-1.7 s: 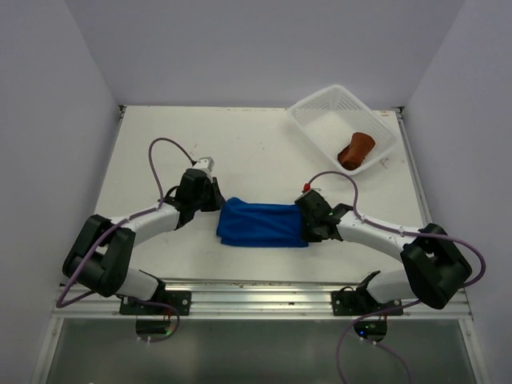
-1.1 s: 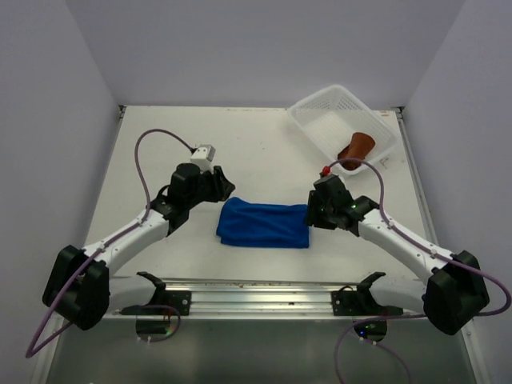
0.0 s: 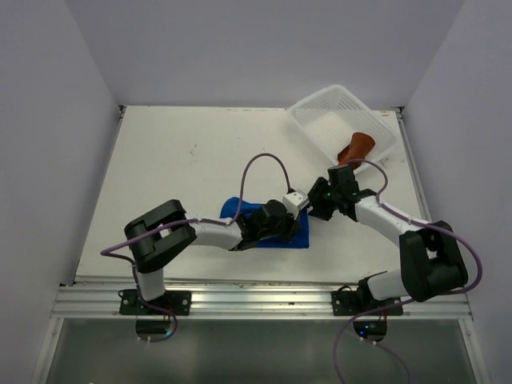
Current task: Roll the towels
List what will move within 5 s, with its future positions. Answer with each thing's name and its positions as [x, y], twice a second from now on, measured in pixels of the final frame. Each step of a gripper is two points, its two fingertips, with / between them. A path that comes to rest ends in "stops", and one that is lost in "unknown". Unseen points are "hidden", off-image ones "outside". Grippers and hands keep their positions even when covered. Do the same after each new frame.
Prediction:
robot's right gripper: [299, 205]/[309, 212] [296, 204]/[305, 213] [297, 200]/[306, 210] [299, 192]/[307, 203] [299, 185]/[308, 196] [306, 194]/[316, 206] [299, 205]/[309, 218] [297, 202]/[305, 215] [295, 197]/[303, 210] [294, 183]/[303, 196] [302, 191]/[314, 202]

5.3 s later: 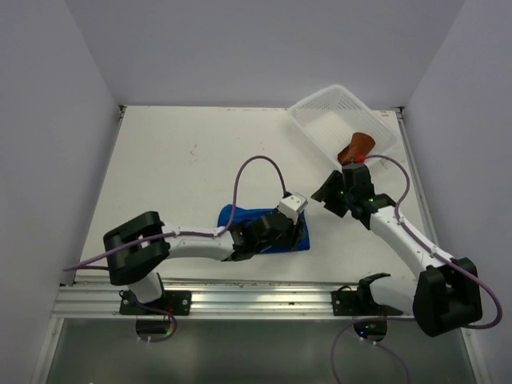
robot's left gripper: [297, 227]/[305, 234] [247, 223]/[250, 224] [235, 239]/[235, 239] [229, 246]/[229, 246] [245, 210]/[259, 209] [295, 199]/[310, 200] [297, 208]/[311, 211] [294, 208]/[301, 210] [303, 205]/[303, 205] [298, 203]/[298, 203] [298, 198]/[298, 198]
robot's right gripper: [312, 197]/[324, 205] [303, 227]/[313, 232] [306, 243]/[315, 247] [308, 243]/[310, 244] [310, 244]/[310, 244] [310, 242]/[310, 242] [309, 241]/[309, 241] [310, 242]/[310, 242] [312, 239]/[312, 239] [310, 233]/[310, 233] [310, 230]/[310, 230]

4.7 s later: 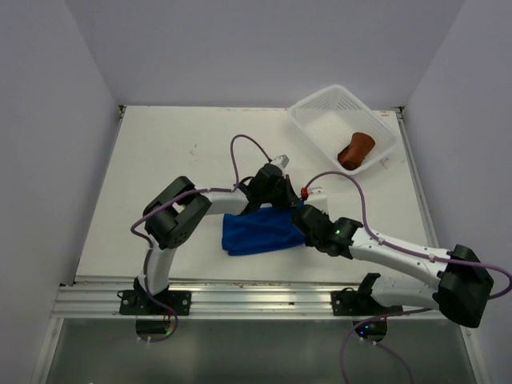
blue towel: [263, 229] [260, 228] [257, 228] [255, 228] [253, 229] [252, 229] [252, 229] [252, 230] [250, 231] [247, 231] [243, 236]
robot's left gripper: [299, 201]/[299, 201] [298, 195]/[298, 195] [292, 198]/[292, 198] [288, 200]/[288, 200] [281, 196]/[281, 196] [279, 197]/[279, 197] [278, 197]/[278, 197] [279, 196]/[279, 196] [280, 196]/[280, 196] [276, 197]/[276, 197] [268, 202]/[268, 202]
robot's right gripper: [312, 233]/[312, 233] [311, 229]/[311, 229] [303, 232]/[303, 232] [297, 235]/[298, 235] [294, 232]/[306, 230] [292, 220]/[306, 221] [292, 224]/[300, 224] [297, 224]/[297, 224] [295, 231]/[295, 231] [287, 234]/[287, 234] [283, 236]/[283, 236]

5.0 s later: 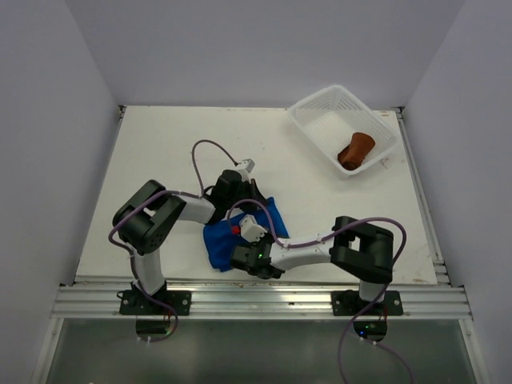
blue towel: [243, 236] [241, 239] [240, 241] [240, 242] [239, 243] [238, 245] [241, 245] [240, 246] [237, 247] stops
robot's left gripper: [268, 203]/[268, 203] [262, 203]/[262, 203] [261, 205]/[261, 205] [260, 206]/[260, 206] [259, 207]/[259, 207] [258, 208]/[258, 208] [251, 197]/[258, 196] [263, 192]/[272, 191] [265, 207]/[275, 206] [257, 213]/[268, 214] [254, 215]/[264, 216]
robot's right gripper: [283, 237]/[283, 236] [271, 239]/[280, 232] [285, 216]/[296, 216] [275, 223]/[284, 225] [276, 232]/[282, 233] [276, 236]/[277, 236] [283, 236]/[284, 236] [280, 237]/[281, 237] [277, 239]/[278, 239] stops

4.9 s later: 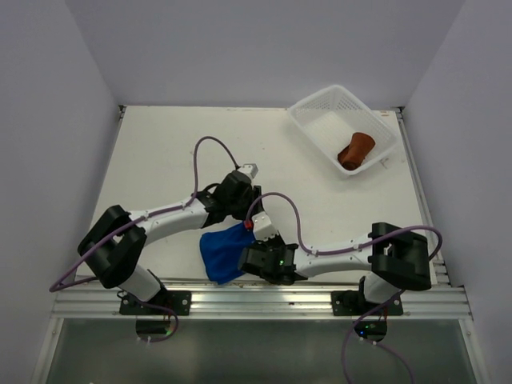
robot's left gripper: [254, 214]/[265, 215] [255, 218]/[260, 219] [258, 218]/[258, 218] [262, 208]/[262, 208] [260, 212]/[260, 212] [258, 215]/[258, 215] [254, 215]/[254, 215] [253, 216]/[253, 216] [252, 216]/[252, 216] [248, 211]/[251, 211] [246, 206]/[256, 205]
robot's right gripper: [275, 241]/[276, 240] [270, 241]/[271, 241] [268, 242]/[269, 241] [267, 236]/[268, 236] [275, 240]/[275, 239] [272, 244]/[275, 240] [276, 232]/[289, 227] [268, 237]/[283, 236] [271, 242]/[274, 241] stops

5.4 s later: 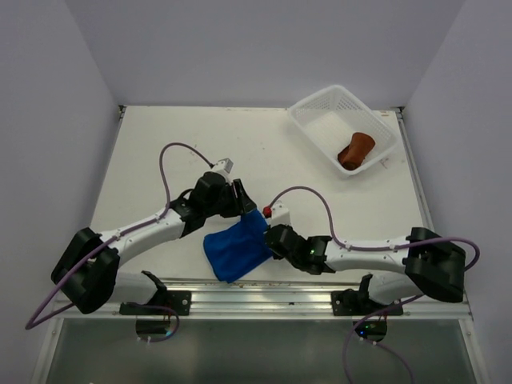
blue towel: [238, 248] [234, 251] [235, 251] [236, 251] [236, 252] [236, 254] [235, 256] [234, 258] stops
robot's left gripper: [244, 207]/[255, 205] [240, 211]/[252, 209] [239, 207]/[250, 206] [246, 203]/[257, 202] [245, 226]/[255, 225] [246, 229]/[255, 228] [244, 231]/[252, 231] [244, 234]/[249, 234] [244, 237]/[246, 237] stops
robot's right gripper: [270, 242]/[273, 241] [261, 247]/[263, 246] [261, 248]/[263, 246] [261, 248]/[263, 246] [261, 249]/[262, 247] [259, 254]/[265, 245] [255, 250]/[269, 239] [258, 246]/[273, 240] [258, 254]/[270, 249] [259, 258]/[266, 255] [257, 260]/[264, 257]

